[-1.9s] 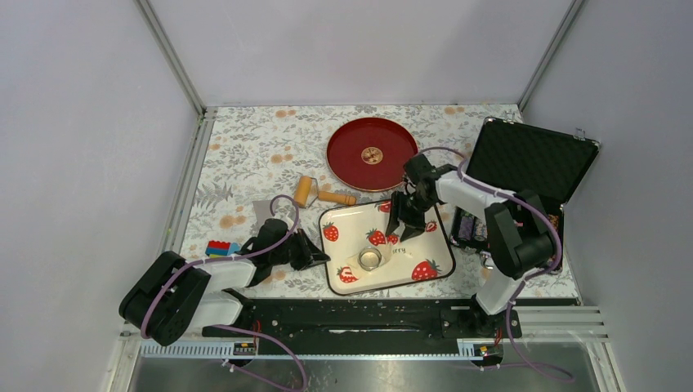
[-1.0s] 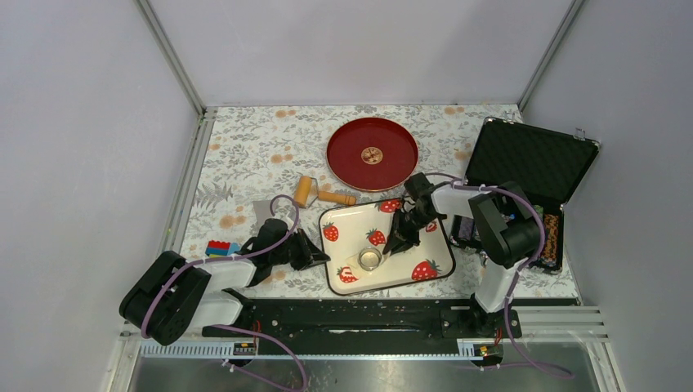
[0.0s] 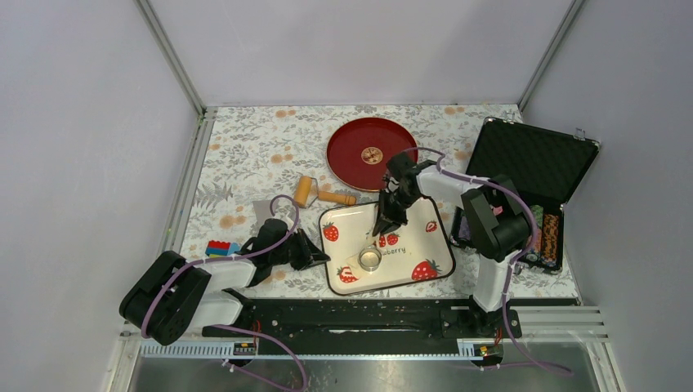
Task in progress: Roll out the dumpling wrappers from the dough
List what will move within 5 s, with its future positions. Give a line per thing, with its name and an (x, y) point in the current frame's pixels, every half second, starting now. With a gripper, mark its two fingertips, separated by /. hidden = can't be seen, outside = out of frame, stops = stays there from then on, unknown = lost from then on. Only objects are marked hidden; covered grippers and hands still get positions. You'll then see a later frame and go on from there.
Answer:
dough trimming strip: (363, 256) (359, 257) (357, 260) (358, 262) (358, 263) (348, 243) (336, 227) stops
robot's right gripper: (374, 235)/(376, 236) (358, 239)/(360, 239) (351, 247)/(354, 247) (348, 253)/(350, 253) (352, 249)/(356, 249) (343, 229)/(347, 229) (331, 213)/(335, 214) (333, 218)/(341, 219) (351, 227)/(375, 224) (369, 221)/(394, 222) (378, 253)/(394, 256)

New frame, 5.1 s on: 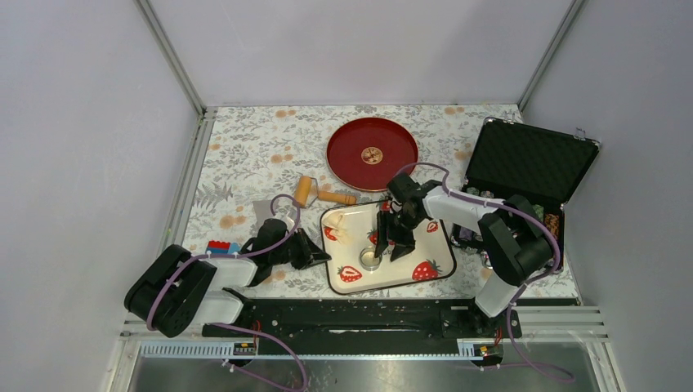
metal ring cutter: (369, 259) (371, 257) (374, 243) (393, 210) (419, 174) (423, 175) (423, 178) stops
robot's left gripper: (329, 259)/(330, 258) (329, 259)/(330, 258) (329, 259)/(330, 258) (329, 259)/(330, 258) (329, 259)/(330, 258) (329, 259)/(330, 258) (329, 258)/(331, 257) (320, 267)/(321, 266) (313, 259)/(330, 254) (269, 243)/(297, 231) (249, 253)/(278, 245)
robot's right gripper: (375, 256)/(390, 259) (378, 262)/(380, 262) (377, 248)/(379, 249) (400, 210)/(402, 211) (425, 181)/(427, 182) (429, 181)/(431, 182) (425, 184)/(444, 191) (427, 193)/(449, 203) (422, 213)/(448, 224) (420, 231)/(447, 243) (417, 236)/(442, 249)

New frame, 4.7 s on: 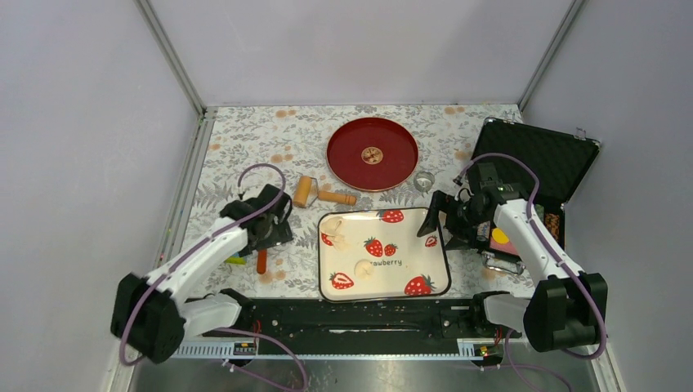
metal scraper with orange handle: (263, 236) (268, 235) (273, 234) (281, 246) (287, 253) (289, 252) (305, 248) (327, 242) (360, 249) stops
robot's left gripper: (250, 251)/(281, 240) (255, 253)/(279, 247) (277, 253)/(284, 250) (280, 273)/(302, 267) (278, 271)/(299, 267) (290, 267)/(294, 266) (282, 250)/(288, 249) (310, 253)/(316, 255) (350, 265)/(356, 268) stops
robot's right gripper: (418, 234)/(444, 247) (416, 241)/(441, 254) (415, 241)/(439, 254) (414, 241)/(438, 254) (415, 241)/(438, 254) (415, 241)/(438, 253) (415, 241)/(439, 254) (402, 233)/(416, 238) (371, 233)/(372, 233) (375, 245)/(376, 245) (376, 246)/(379, 247)

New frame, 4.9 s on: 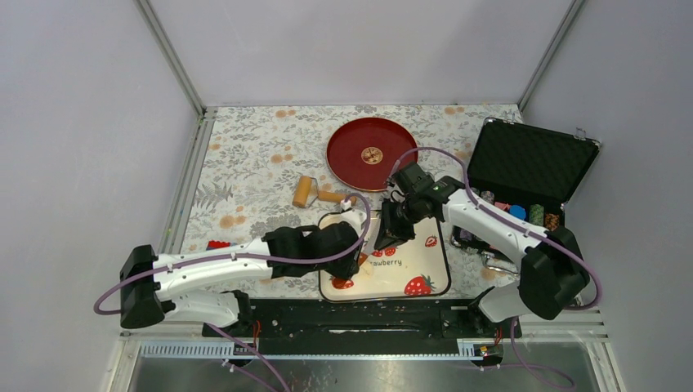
metal scraper with orange handle: (362, 250) (355, 233) (344, 219) (336, 224) (326, 233) (322, 242) (318, 252) (314, 258) (317, 267) stops
robot's left gripper: (350, 264)/(357, 268) (330, 251)/(337, 255) (317, 234)/(322, 239) (310, 238)/(313, 245) (300, 237)/(302, 244) (296, 240)/(297, 247) (291, 249)/(291, 256) (290, 254)/(289, 261) (292, 260)/(291, 267) stops
robot's right gripper: (375, 247)/(378, 248) (383, 232)/(407, 235) (405, 238)/(433, 244) (422, 249)/(450, 260) (427, 248)/(455, 261) (425, 250)/(453, 262) (428, 252)/(456, 263) (426, 252)/(455, 262) stops

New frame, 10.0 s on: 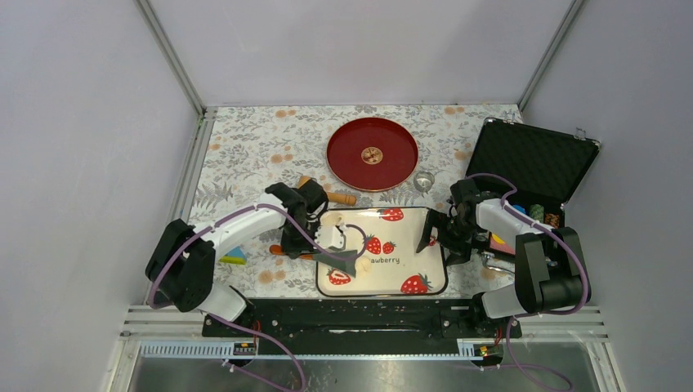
robot's left gripper: (296, 251)/(295, 257) (297, 249)/(296, 256) (294, 245)/(293, 251) (289, 252)/(288, 258) (291, 264)/(291, 270) (289, 261)/(289, 268) (288, 262)/(288, 269) (292, 263)/(292, 269) (293, 264)/(294, 270) (298, 262)/(298, 268) (302, 263)/(302, 269)

